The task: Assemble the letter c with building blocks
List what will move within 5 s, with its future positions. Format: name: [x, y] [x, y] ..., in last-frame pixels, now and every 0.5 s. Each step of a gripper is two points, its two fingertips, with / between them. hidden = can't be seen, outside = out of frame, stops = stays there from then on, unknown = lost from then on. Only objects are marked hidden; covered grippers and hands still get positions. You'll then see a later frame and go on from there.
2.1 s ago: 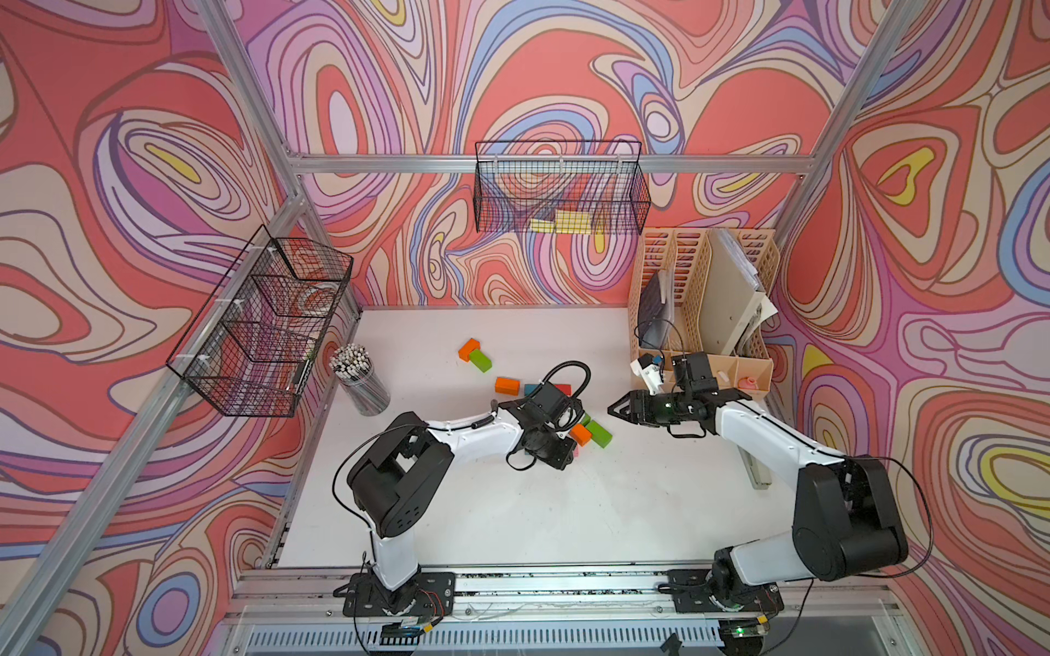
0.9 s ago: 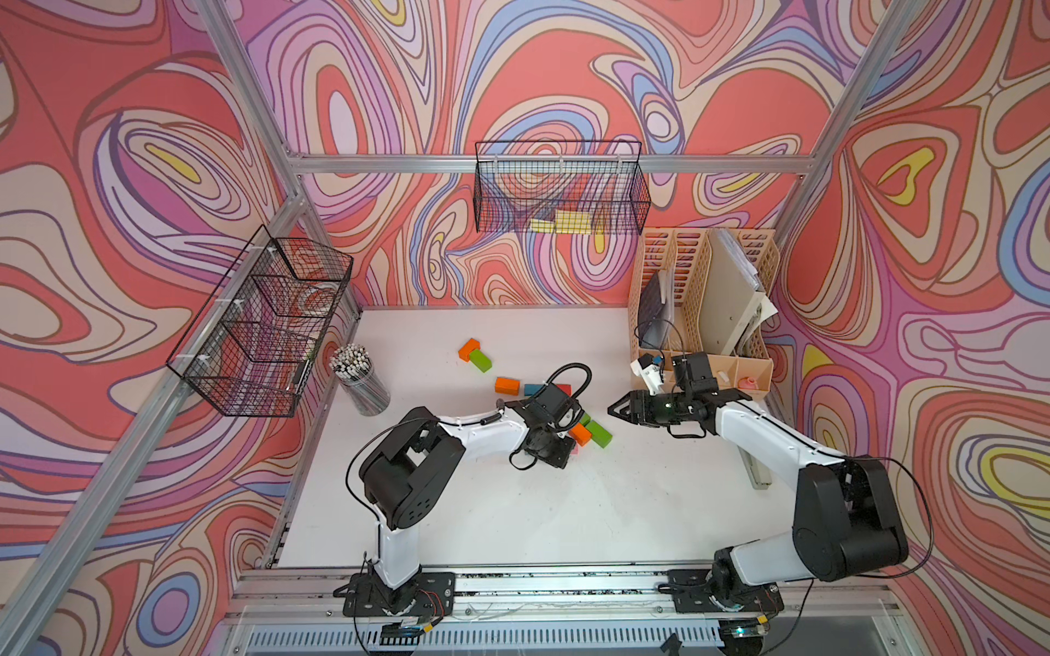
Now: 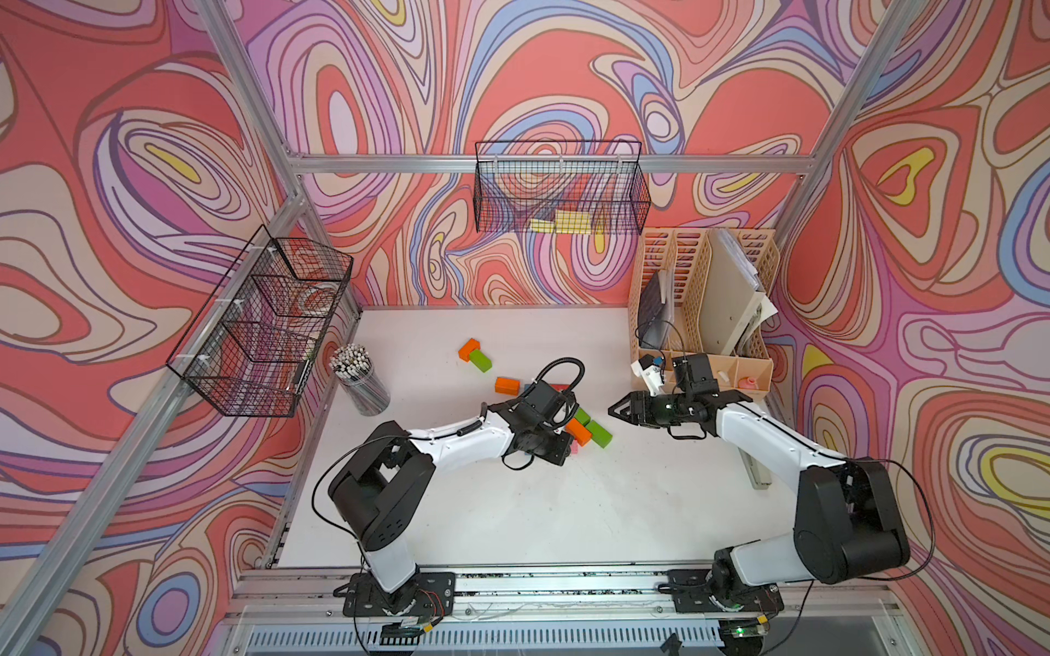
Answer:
robot's left gripper: [566, 452]/[570, 454] [534, 441]/[546, 444] [514, 438]/[527, 441] stops
robot's right gripper: [609, 411]/[621, 414] [621, 414]/[637, 415] [617, 419]/[636, 416] [603, 426]/[622, 419] [597, 435]/[613, 427] [596, 437]/[610, 429] [596, 440]/[607, 434] [608, 431]/[619, 430] [618, 433]/[630, 434] stops

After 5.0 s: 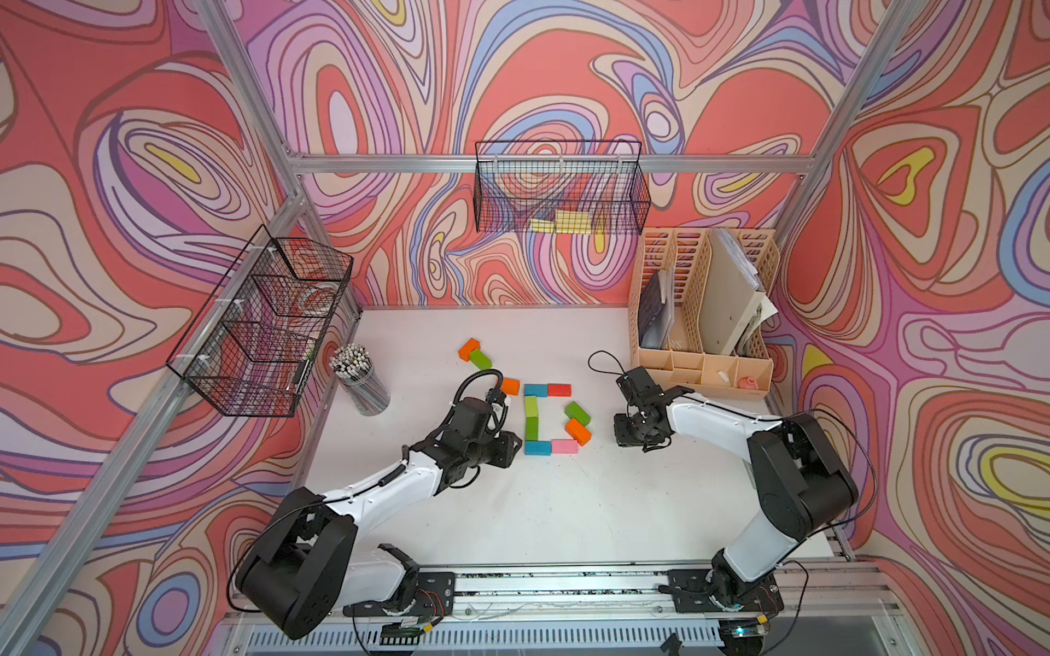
green block: [577, 413] [577, 413] [577, 413] [577, 413] [578, 413] [582, 412] hidden hidden hidden [635, 402] [633, 403]
robot's right gripper: [618, 438]/[634, 438] [614, 417]/[633, 417] [581, 406]/[601, 403] [573, 411]/[590, 406] [570, 411]/[586, 406] [576, 410]/[586, 406] [597, 394]/[605, 387] [636, 395]/[643, 385] [645, 401]/[648, 390] [635, 406]/[636, 396] [632, 408]/[632, 397]

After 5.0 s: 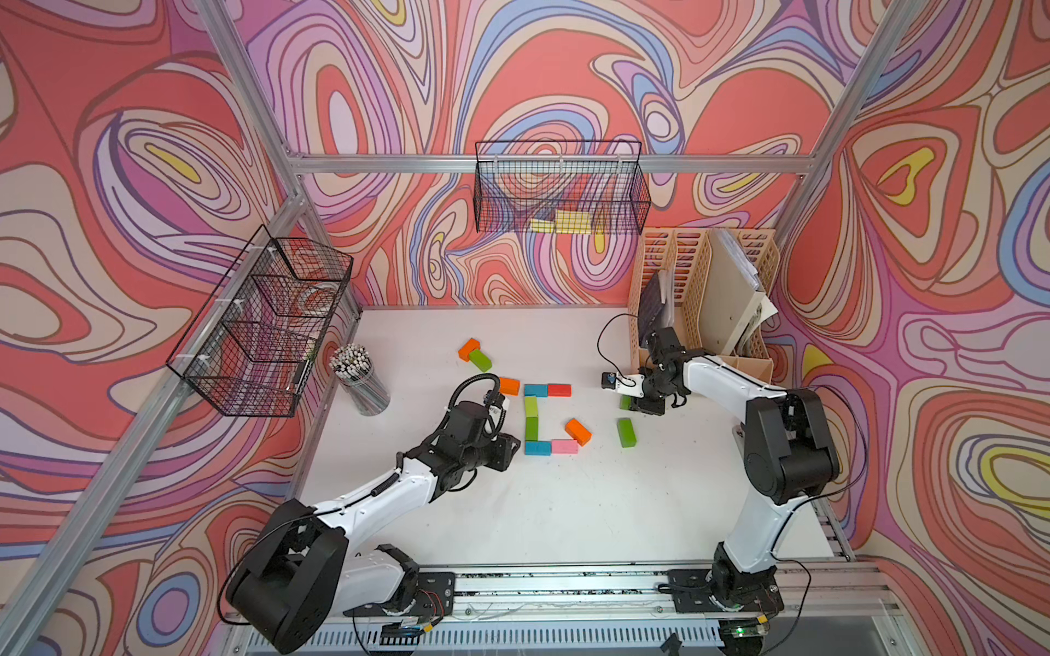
robot's right gripper: [632, 408]/[632, 398] [632, 416]/[632, 405] [632, 415]/[632, 404] [630, 424]/[634, 390] [644, 402]/[661, 370] [629, 400]/[665, 402] [631, 397]/[659, 409] [623, 396]/[651, 405] [624, 402]/[646, 408] [619, 405]/[641, 407] [609, 405]/[638, 406]

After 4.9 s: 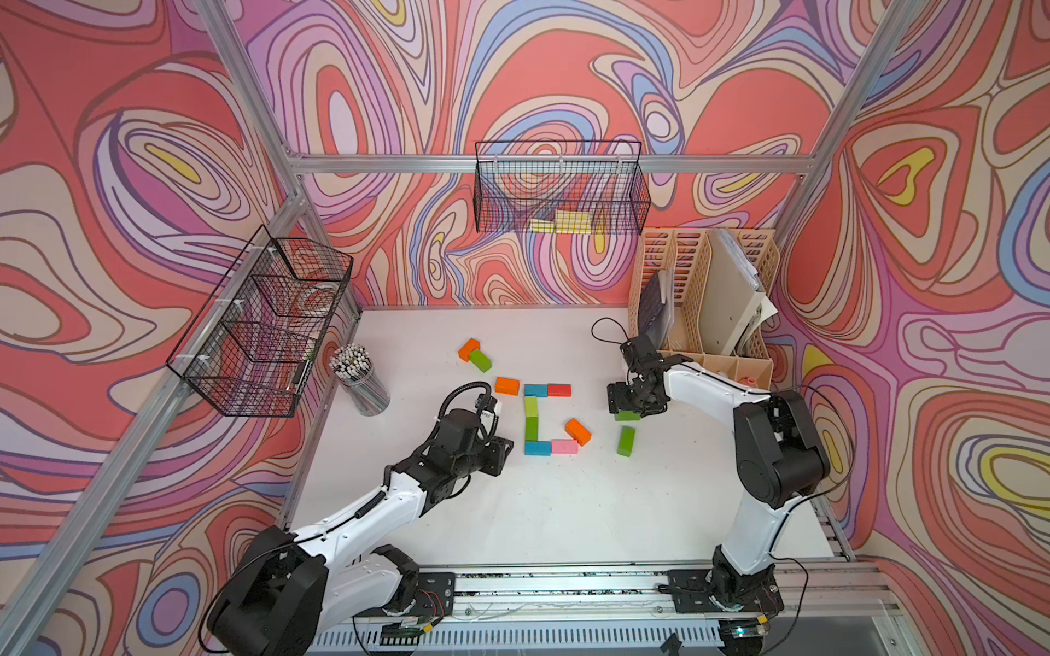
robot's right gripper: [610, 407]/[640, 407] [617, 418]/[640, 424] [619, 431]/[637, 436] [618, 438]/[635, 444] [620, 439]/[632, 443] [612, 439]/[625, 441] [606, 432]/[617, 432] [599, 436]/[618, 436] [600, 439]/[613, 439] [610, 443]/[622, 443] [612, 443]/[624, 443]

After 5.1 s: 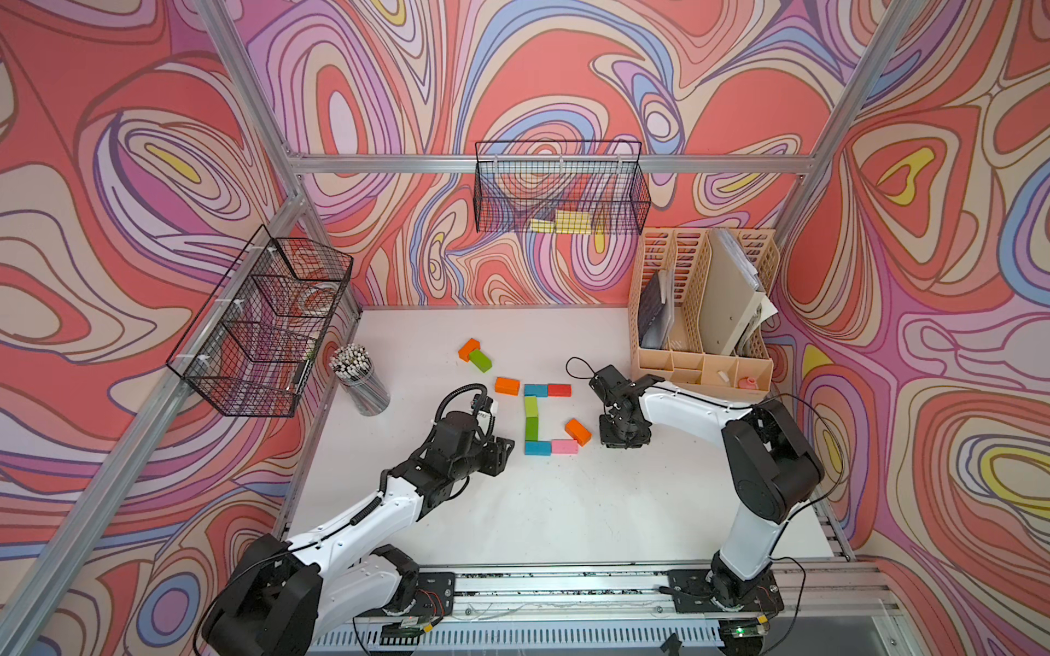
robot's left gripper: [494, 439]/[513, 444] [494, 439]/[513, 444] [494, 439]/[513, 444] [494, 439]/[513, 444] [495, 439]/[513, 444] [494, 440]/[513, 445] [486, 410]/[512, 413] [479, 399]/[505, 400] [487, 386]/[513, 387] [485, 382]/[520, 387] [479, 367]/[512, 369]
robot's right gripper: [612, 443]/[624, 443] [614, 442]/[627, 442] [613, 441]/[629, 442] [614, 441]/[628, 442] [613, 439]/[629, 439] [608, 423]/[628, 424] [612, 397]/[637, 402] [613, 401]/[643, 407] stops

